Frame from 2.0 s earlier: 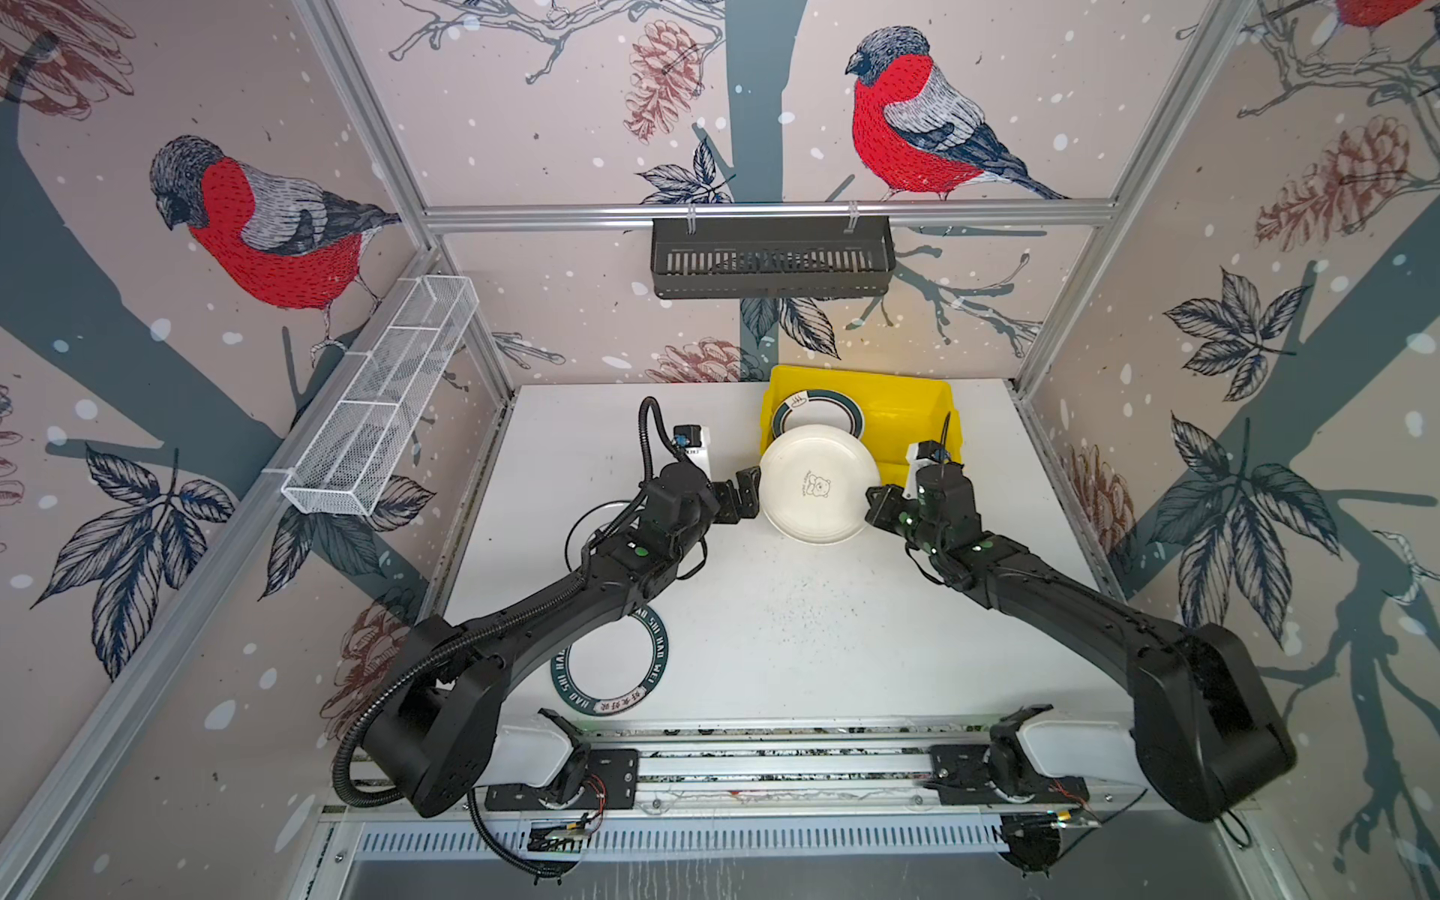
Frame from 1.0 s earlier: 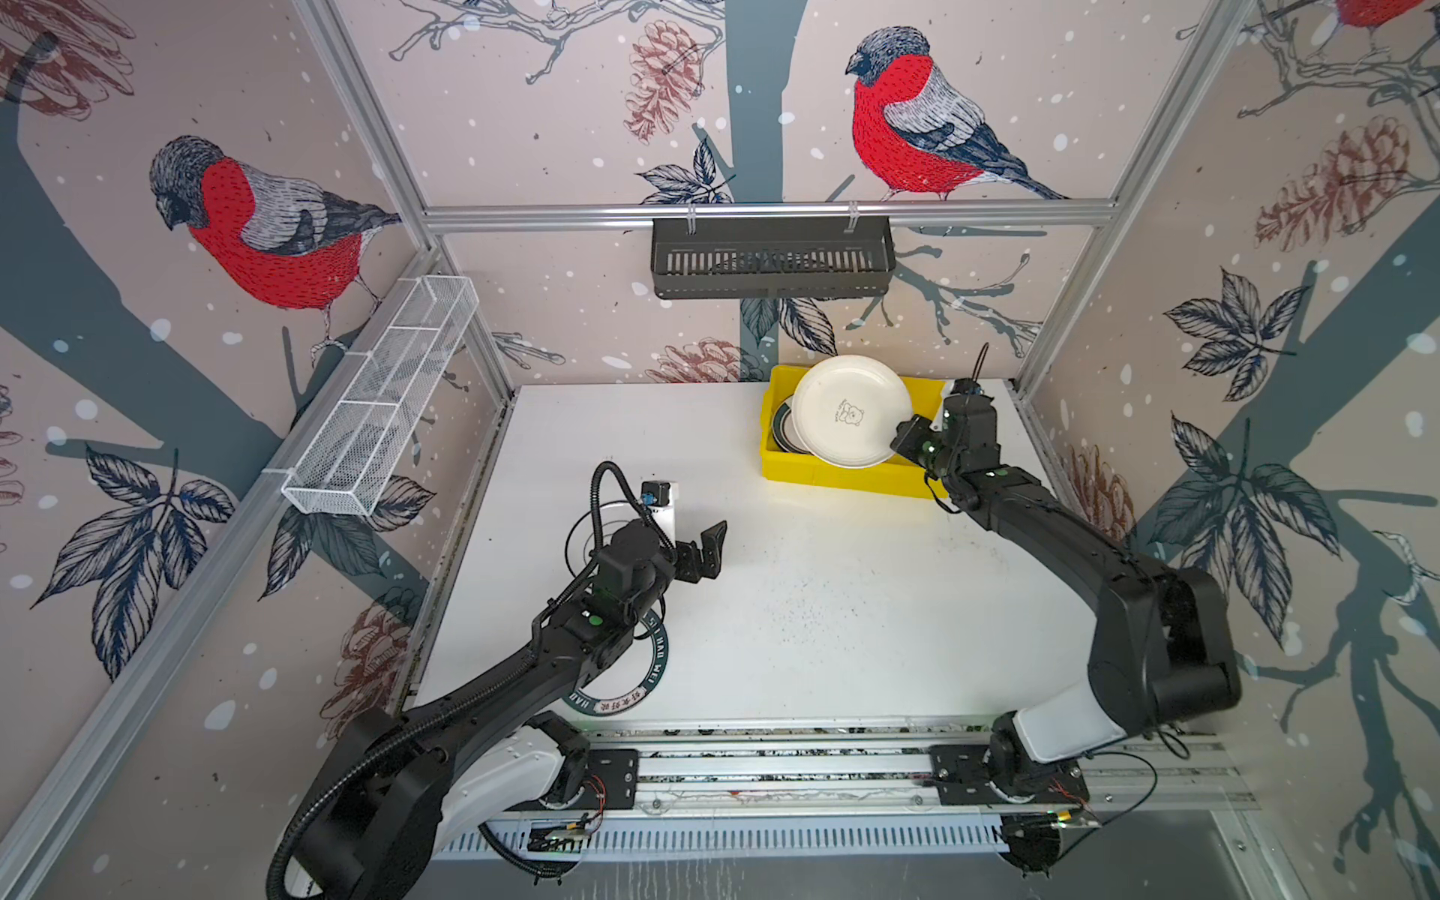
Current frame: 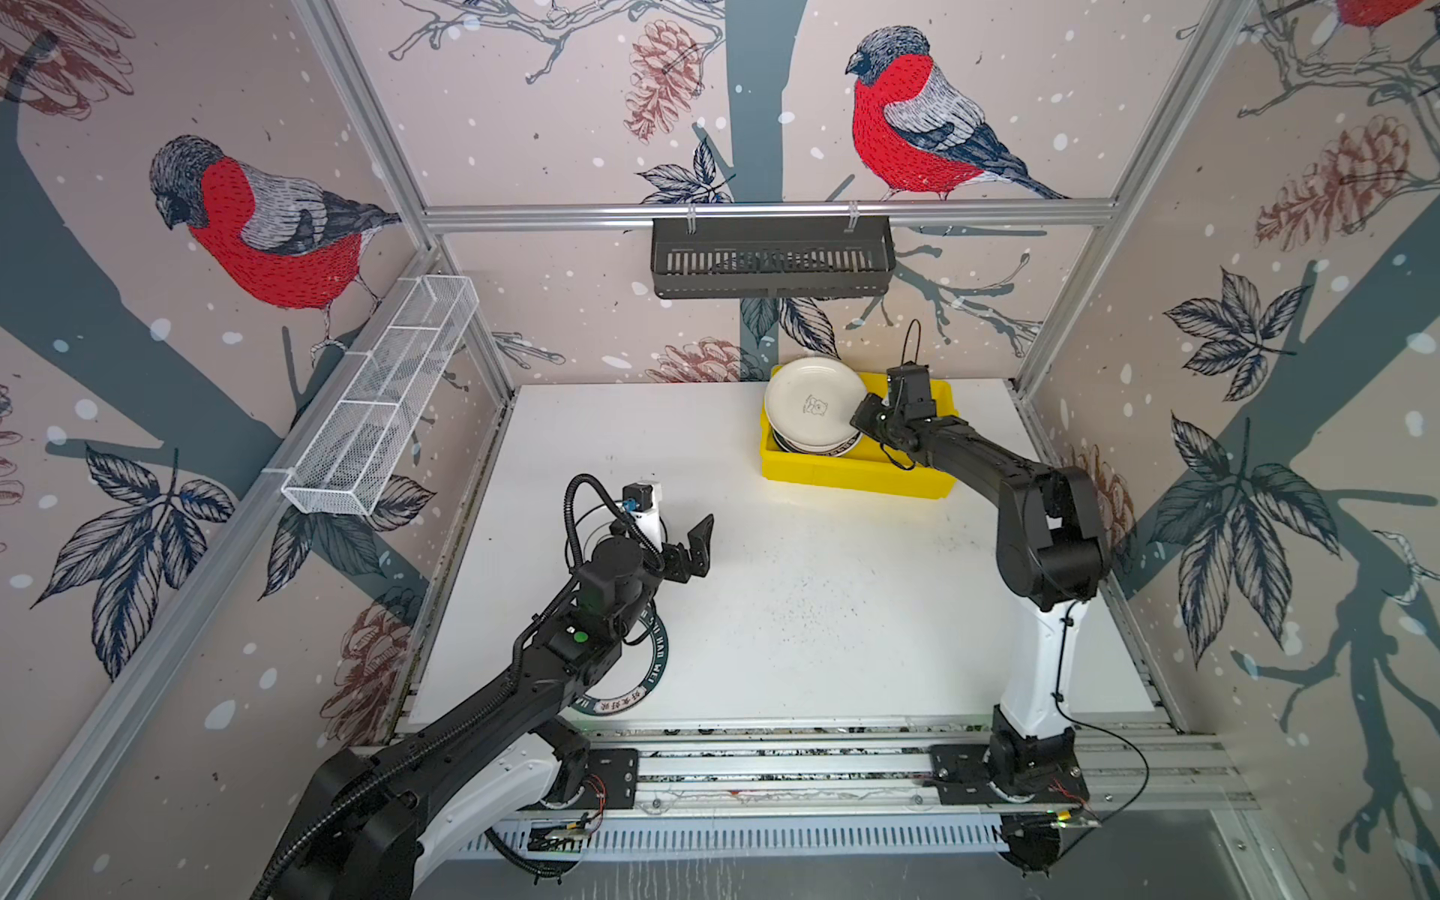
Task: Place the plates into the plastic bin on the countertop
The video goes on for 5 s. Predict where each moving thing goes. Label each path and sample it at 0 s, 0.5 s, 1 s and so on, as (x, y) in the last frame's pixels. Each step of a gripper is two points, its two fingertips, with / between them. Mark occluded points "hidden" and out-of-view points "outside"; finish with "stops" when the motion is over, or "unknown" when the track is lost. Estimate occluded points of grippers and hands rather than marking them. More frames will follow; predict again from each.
white plate with thin black rim: (616, 544) (616, 544) (616, 544) (616, 544) (616, 544) (619, 543) (626, 538) (637, 526) (649, 510) (685, 497) (735, 488)
robot's left gripper: (656, 509)/(711, 518) (655, 510)/(710, 518) (616, 519)/(671, 510) (559, 558)/(607, 528) (551, 580)/(587, 548) (570, 575)/(590, 557) (583, 565)/(591, 558) (599, 543)/(601, 541) (602, 525)/(603, 523) (634, 494)/(636, 493) (690, 488)/(692, 487)
robot's right gripper: (864, 411)/(865, 412) (853, 406)/(876, 420) (840, 396)/(888, 412) (805, 459)/(849, 467) (802, 478)/(842, 481) (810, 479)/(851, 483) (814, 481)/(855, 486) (816, 486)/(856, 492) (816, 489)/(856, 497) (807, 493)/(841, 499) (803, 496)/(832, 503)

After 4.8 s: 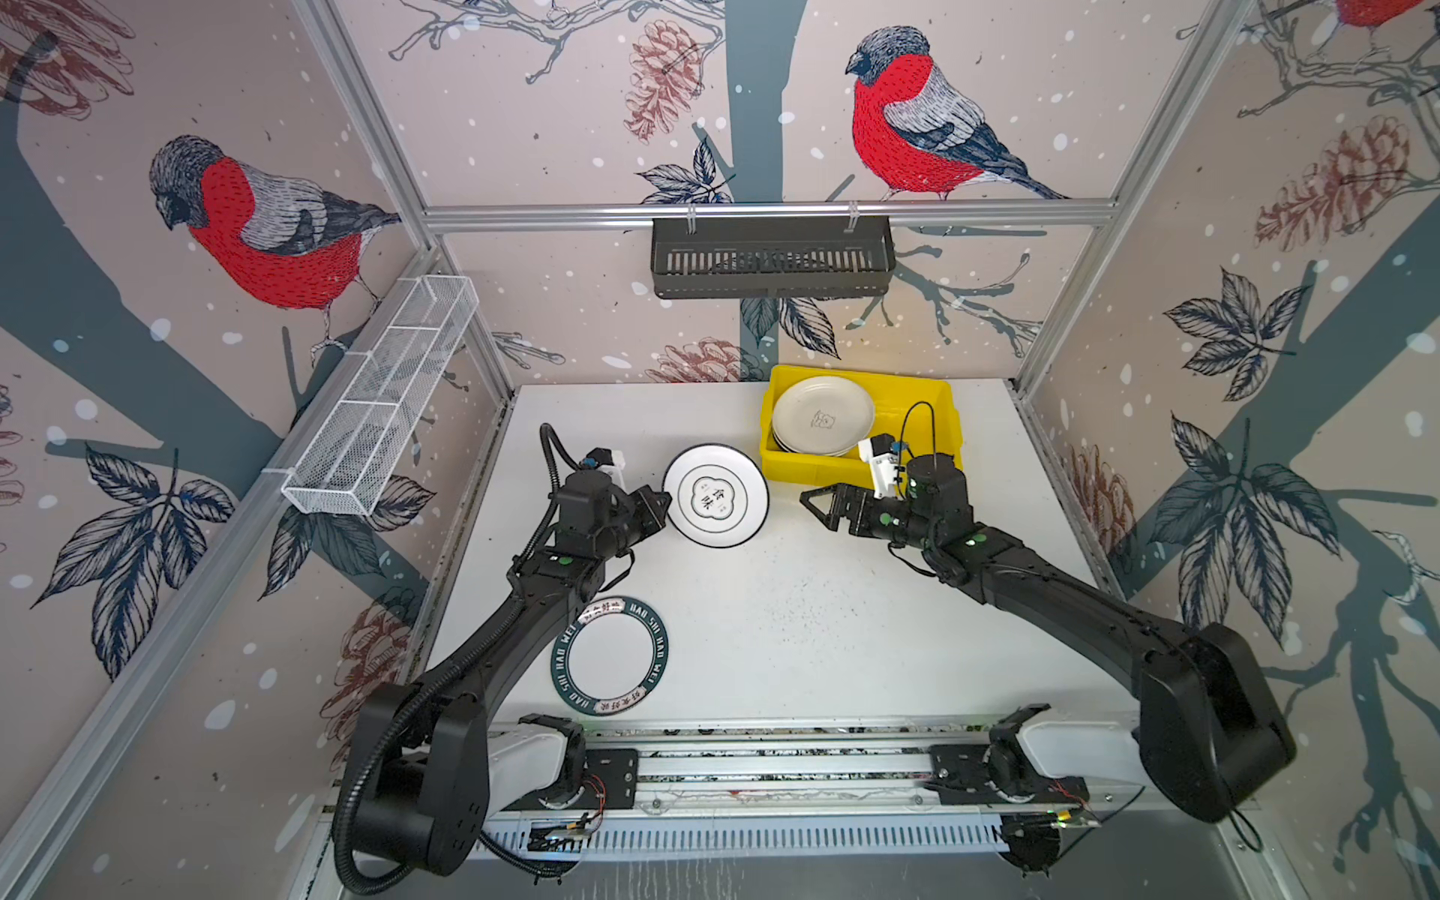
white plate with thin black rim: (716, 495) (759, 483) (794, 481) (803, 484) (805, 484) (811, 476) (838, 426) (845, 406) (829, 412) stops
robot's left gripper: (668, 497)/(670, 496) (715, 481)/(717, 480) (744, 478)/(745, 477) (753, 481)/(755, 481) (755, 481)/(757, 480) (739, 481)/(772, 468) (706, 463)/(740, 449) (675, 473)/(717, 462) (655, 478)/(702, 468) (632, 490)/(682, 477) (607, 518)/(660, 501)
robot's right gripper: (804, 497)/(833, 503) (804, 498)/(828, 505) (809, 497)/(826, 503) (816, 495)/(828, 500) (822, 496)/(826, 498) (828, 491)/(829, 492) (851, 439)/(853, 440) (863, 414)/(866, 415) (838, 405)/(859, 417) (838, 388)/(870, 401) (850, 391)/(888, 404)

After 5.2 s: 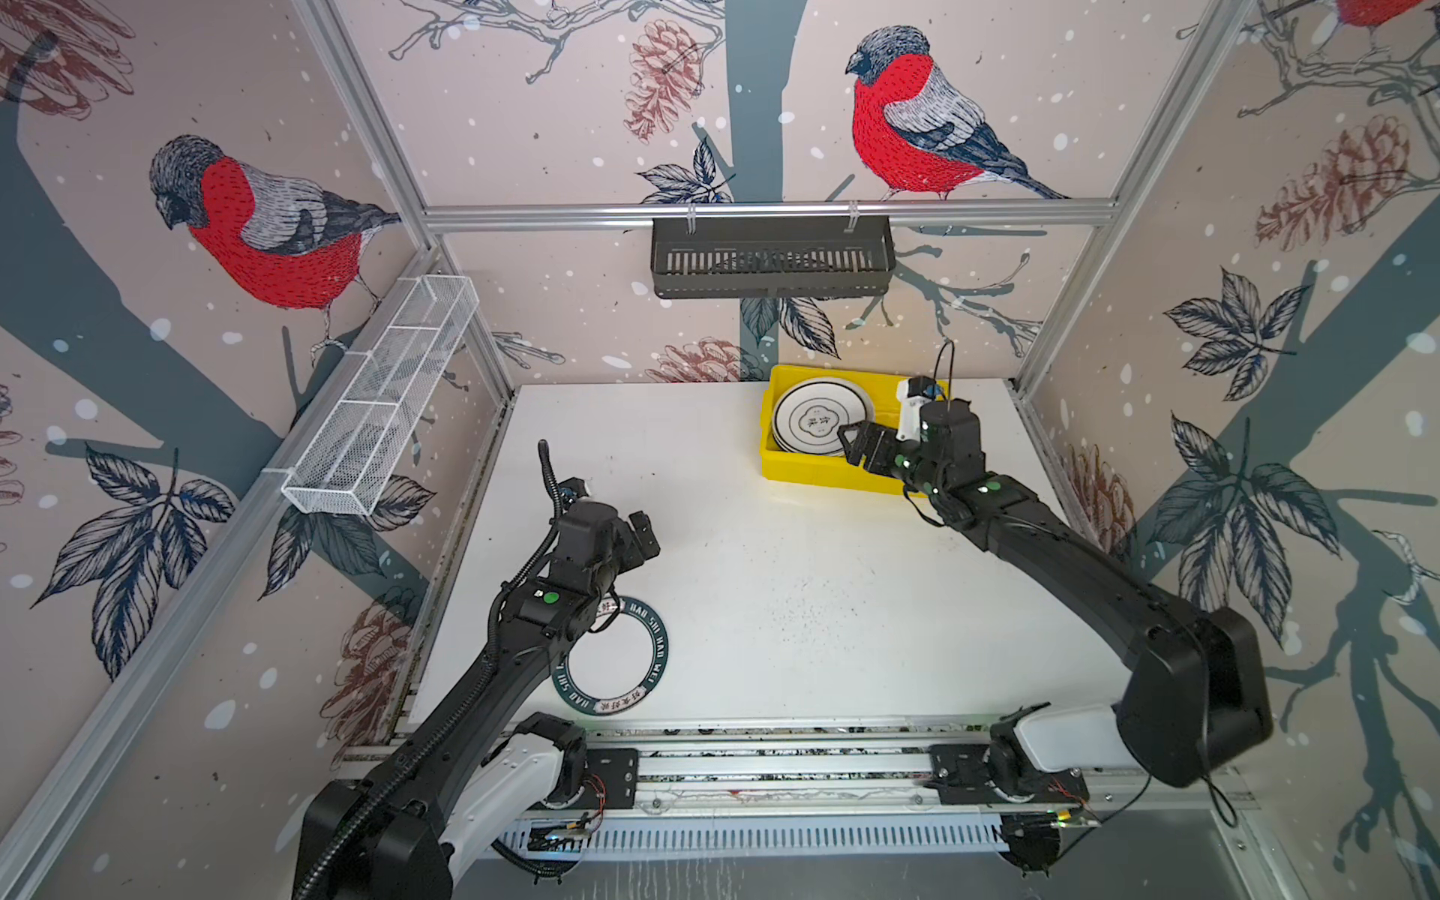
white plate with green lettered rim: (610, 655) (610, 655) (610, 655) (608, 647) (608, 630) (608, 625) (610, 621) (619, 606) (632, 589) (655, 575) (668, 569)
robot's left gripper: (594, 541)/(647, 520) (597, 588)/(647, 563) (607, 603)/(653, 576) (612, 601)/(659, 575) (639, 571)/(685, 551) (672, 549)/(719, 536) (627, 585)/(678, 566) (642, 588)/(692, 569) (675, 577)/(720, 561) (708, 564)/(753, 552) (628, 576)/(675, 552)
robot's right gripper: (842, 430)/(878, 439) (851, 458)/(887, 465) (849, 469)/(885, 476) (861, 473)/(898, 482) (870, 474)/(907, 487) (882, 481)/(921, 495) stops

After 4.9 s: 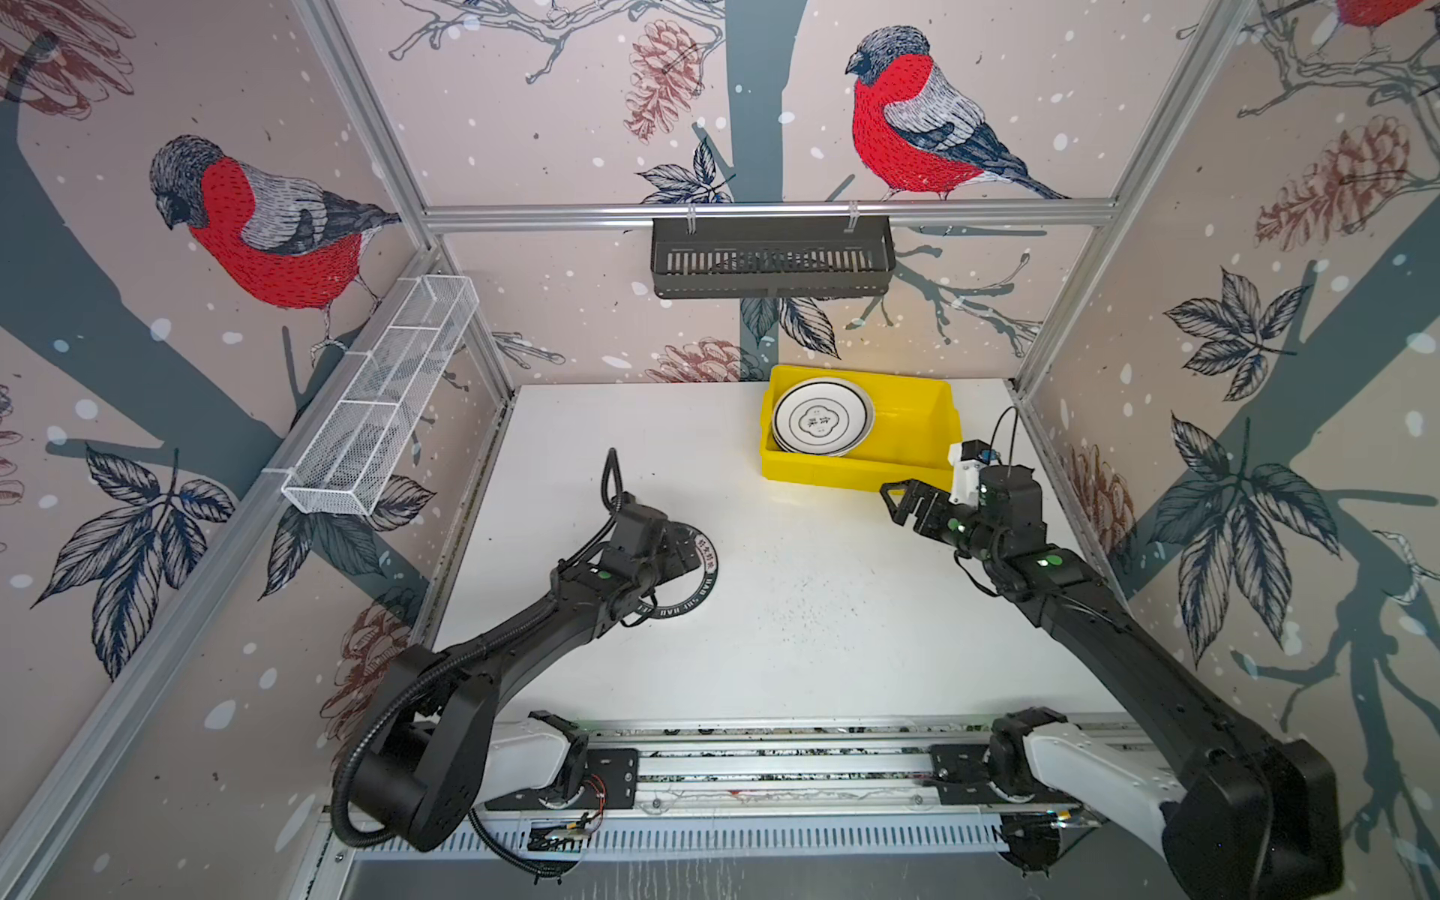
white plate with green lettered rim: (668, 569) (668, 569) (672, 567) (680, 562) (692, 552) (713, 531) (748, 508) (764, 504) (771, 505) (791, 479) (813, 431)
robot's left gripper: (645, 564)/(693, 543) (608, 596)/(644, 574) (619, 596)/(641, 580) (634, 580)/(636, 578) (641, 565)/(643, 564) (664, 530)/(666, 528) (700, 511)/(701, 509) (717, 509)/(718, 508) (708, 511)/(728, 496) (679, 509)/(712, 493) (625, 518)/(667, 502)
robot's right gripper: (883, 488)/(922, 503) (871, 486)/(908, 499) (870, 484)/(908, 497) (854, 498)/(889, 511) (843, 500)/(878, 513) (828, 505)/(861, 515) (814, 506)/(833, 512) (807, 504)/(815, 507) (813, 502)/(814, 502) (823, 479)/(824, 480) (851, 418)/(852, 419)

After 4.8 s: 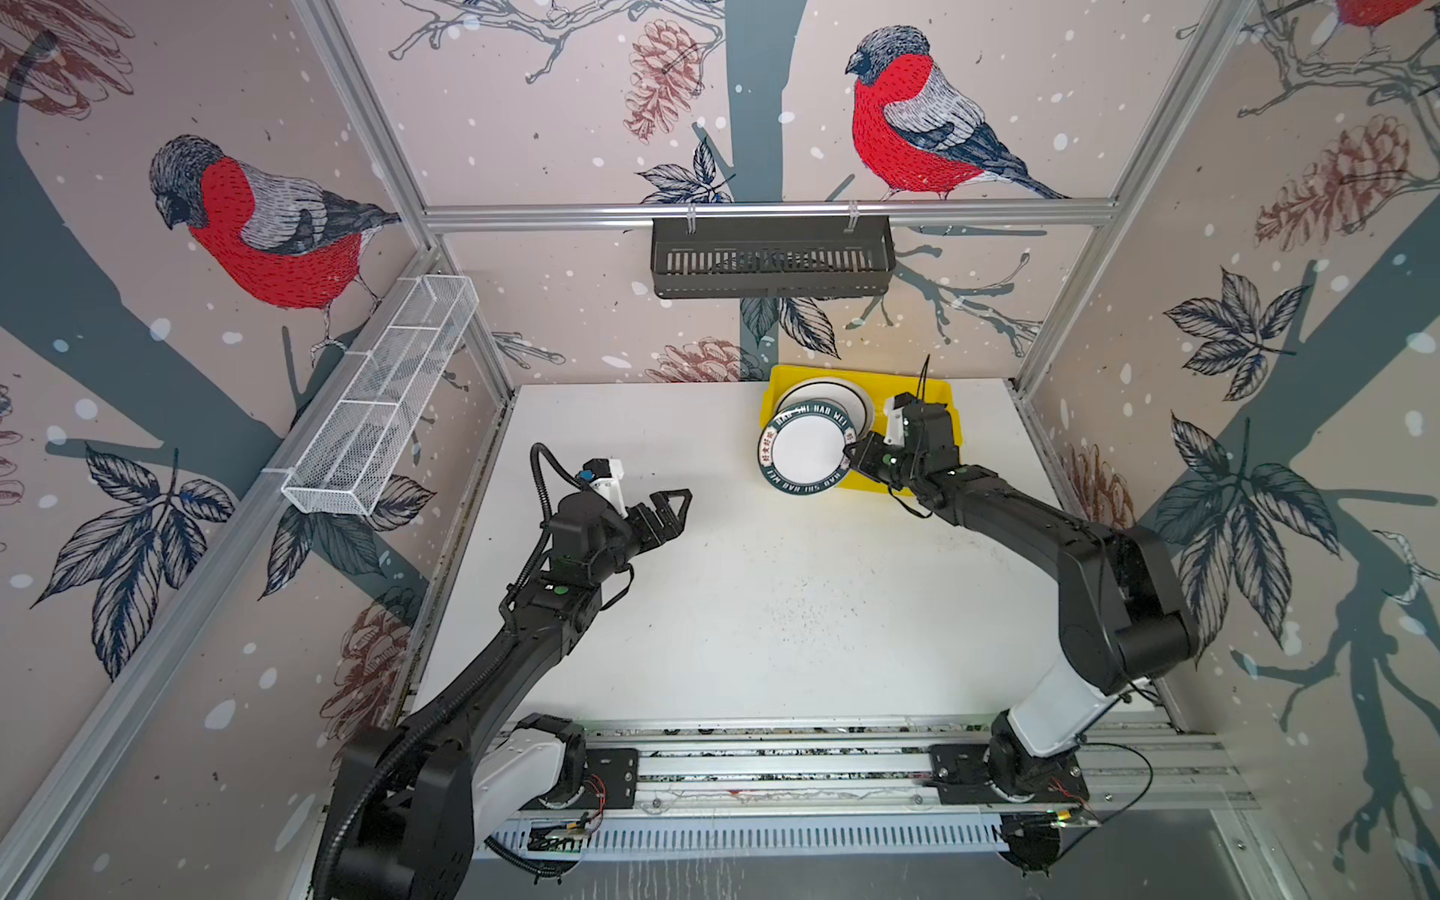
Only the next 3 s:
white plate with green lettered rim: (808, 448) (819, 412) stops
robot's left gripper: (651, 510)/(688, 494) (609, 522)/(654, 505) (591, 524)/(640, 505) (536, 544)/(590, 525) (546, 501)/(600, 490) (554, 512)/(608, 506) (560, 508)/(615, 504)
robot's right gripper: (847, 447)/(848, 448) (854, 411)/(855, 412) (836, 404)/(876, 421) (900, 446)/(951, 461) (980, 494)/(1034, 522) (1014, 504)/(1066, 537) (972, 496)/(1025, 516)

